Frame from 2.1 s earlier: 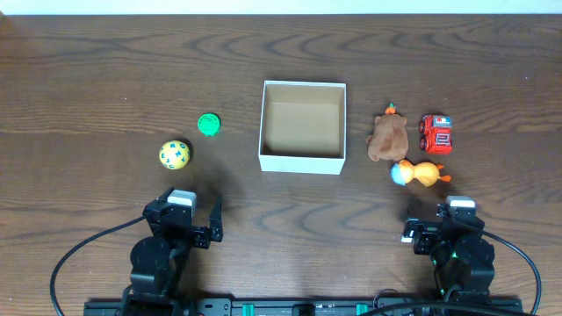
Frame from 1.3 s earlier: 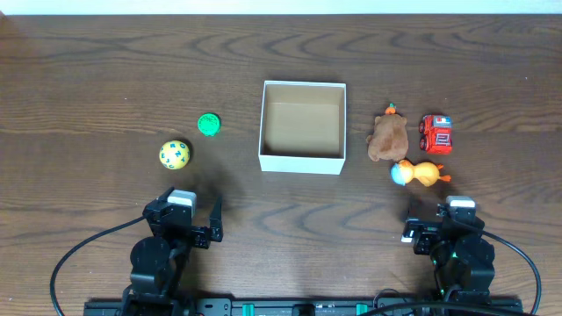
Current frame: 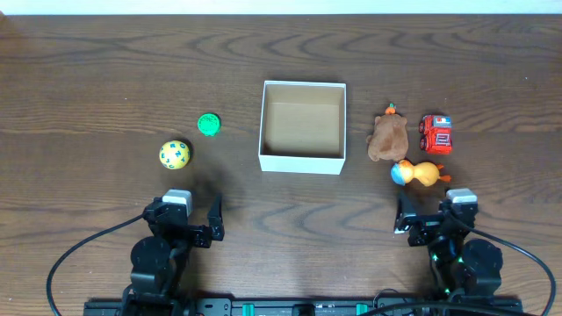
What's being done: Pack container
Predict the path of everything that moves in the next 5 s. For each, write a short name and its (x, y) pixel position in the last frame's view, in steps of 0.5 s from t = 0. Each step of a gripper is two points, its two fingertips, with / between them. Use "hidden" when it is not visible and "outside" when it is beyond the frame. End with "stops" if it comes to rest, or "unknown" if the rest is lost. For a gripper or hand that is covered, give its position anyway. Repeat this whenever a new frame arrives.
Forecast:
brown plush capybara: (388, 135) (388, 135) (388, 135) (388, 135) (382, 128) (350, 89) (290, 111) stops
robot's left gripper: (175, 191)/(218, 196) (159, 161)/(208, 161) (128, 154)/(175, 144) (125, 160)/(171, 148) stops
robot's right gripper: (399, 190)/(444, 188) (407, 146)/(454, 149) (375, 108)/(417, 110) (370, 132)/(405, 139) (386, 130)/(391, 131) (337, 86)/(343, 86) (286, 108)/(296, 109) (274, 94)/(306, 94) (417, 82)/(452, 97) (417, 122)/(452, 134) (425, 133)/(448, 141)

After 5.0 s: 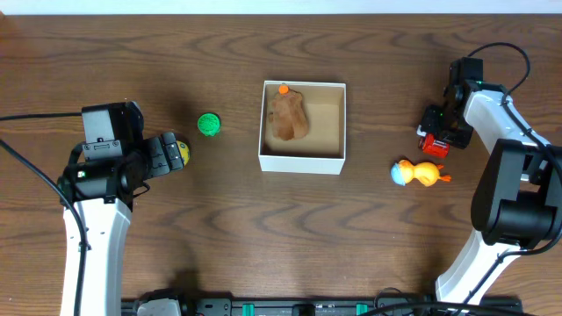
red toy truck: (437, 138) (407, 116) (358, 93) (322, 118) stops
yellow duck with blue cap: (419, 173) (419, 173) (419, 173) hidden (419, 173) (412, 169) (377, 152) (342, 134) (313, 120) (309, 126) (319, 146)
robot's right gripper: (425, 133)/(448, 141) (424, 113)/(449, 120) (324, 94)/(351, 93) (307, 111)/(338, 109) (380, 95)/(419, 102) (414, 144)/(447, 157) (412, 166)/(423, 171) (400, 138)/(400, 138) (317, 109)/(317, 109) (312, 118)/(312, 118) (304, 125)/(332, 121)

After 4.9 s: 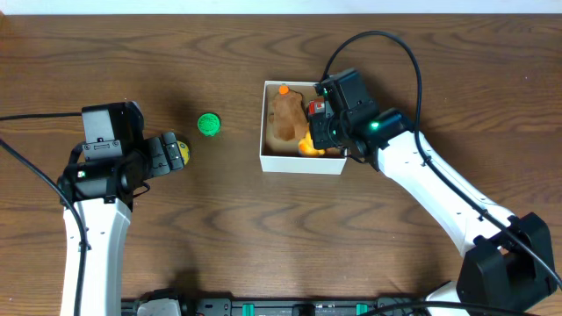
yellow ball with blue spots: (175, 154) (175, 154) (175, 154) (175, 154) (175, 154) (175, 138) hidden hidden (283, 147) stops
robot's left gripper: (127, 160)/(173, 148) (127, 160)/(173, 148) (125, 148)/(169, 132) (142, 156)/(182, 141) (164, 163)/(185, 156) (173, 135)/(188, 131) (254, 115)/(272, 118) (263, 136)/(302, 147) (221, 116)/(267, 124) (172, 110)/(208, 107) (192, 123)/(224, 120)
robot's right gripper: (307, 128)/(330, 125) (360, 105)/(396, 109) (442, 111)/(481, 137) stops

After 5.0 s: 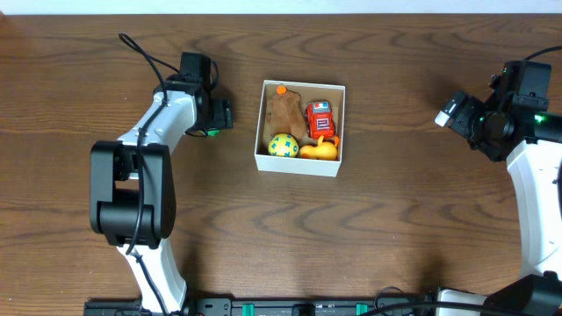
green round toy: (209, 125) (209, 125) hidden hidden hidden (306, 140) stops
robot's left gripper: (192, 123)/(224, 120) (198, 125)/(221, 123) (195, 112)/(215, 110) (253, 97)/(275, 102) (295, 131)/(322, 143) (239, 81)/(289, 93) (97, 123)/(149, 102) stops
robot's right gripper: (441, 111)/(479, 137) (441, 111)/(479, 137) (441, 111)/(479, 137) (441, 111)/(479, 137) (441, 111)/(479, 137) (441, 111)/(479, 137) (441, 112)/(479, 137) (441, 112)/(479, 137) (441, 112)/(479, 137) (438, 110)/(487, 122) (416, 168)/(466, 161)

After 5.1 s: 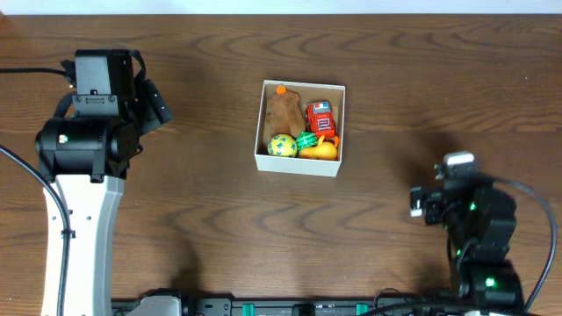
robot's left gripper: (95, 124)/(146, 101) (95, 124)/(146, 102) (95, 124)/(146, 101) (95, 124)/(146, 101) (95, 124)/(146, 102) (88, 139)/(142, 117) (109, 186)/(156, 164) (125, 206)/(167, 186) stops
robot's right gripper: (412, 178)/(462, 171) (408, 194)/(455, 189) stops

